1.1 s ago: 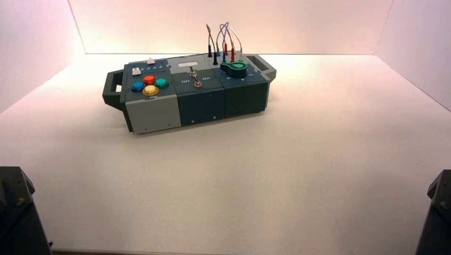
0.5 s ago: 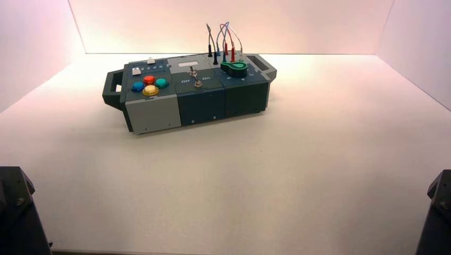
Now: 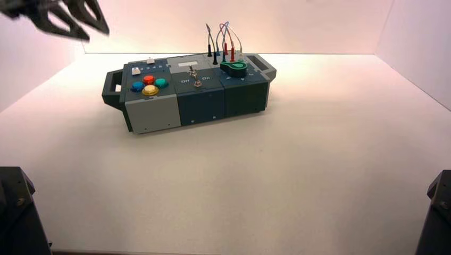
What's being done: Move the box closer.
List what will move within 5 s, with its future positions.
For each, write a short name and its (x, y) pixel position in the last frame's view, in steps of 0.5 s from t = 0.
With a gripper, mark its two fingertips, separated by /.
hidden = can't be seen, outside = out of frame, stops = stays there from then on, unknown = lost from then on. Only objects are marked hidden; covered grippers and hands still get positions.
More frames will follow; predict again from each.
control box with buttons and wires: (192, 90) (192, 90) (192, 90) (192, 90) (192, 90) (195, 93) (207, 98) (222, 100) (227, 101) (228, 102) (232, 104)
robot's left gripper: (66, 30)/(112, 17) (54, 63)/(105, 50) (62, 73)/(113, 67) (70, 82)/(120, 76) (76, 88)/(124, 82) (84, 101)/(132, 96) (96, 107)/(141, 104) (123, 105)/(164, 104) (126, 103)/(167, 103) (126, 98)/(167, 98) (127, 103)/(169, 103)
robot's right gripper: outside (281, 22)/(318, 15) (268, 32)/(303, 24) (259, 41)/(291, 34) (253, 56)/(284, 49) (258, 76)/(287, 67) (276, 93)/(307, 84) (292, 100)/(327, 92) (297, 105)/(334, 99) (296, 96)/(332, 89) (296, 88)/(332, 80)

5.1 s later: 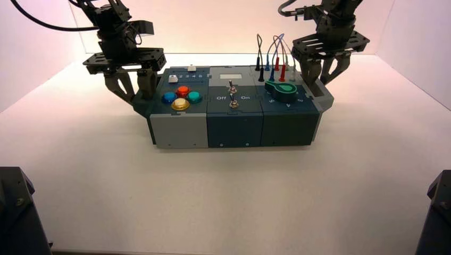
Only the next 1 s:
robot's left gripper: (128, 103)/(169, 103) (128, 78)/(170, 77) (134, 16)/(139, 16)
robot's right gripper: (297, 88)/(332, 80) (297, 74)/(333, 66) (321, 28)/(345, 25)

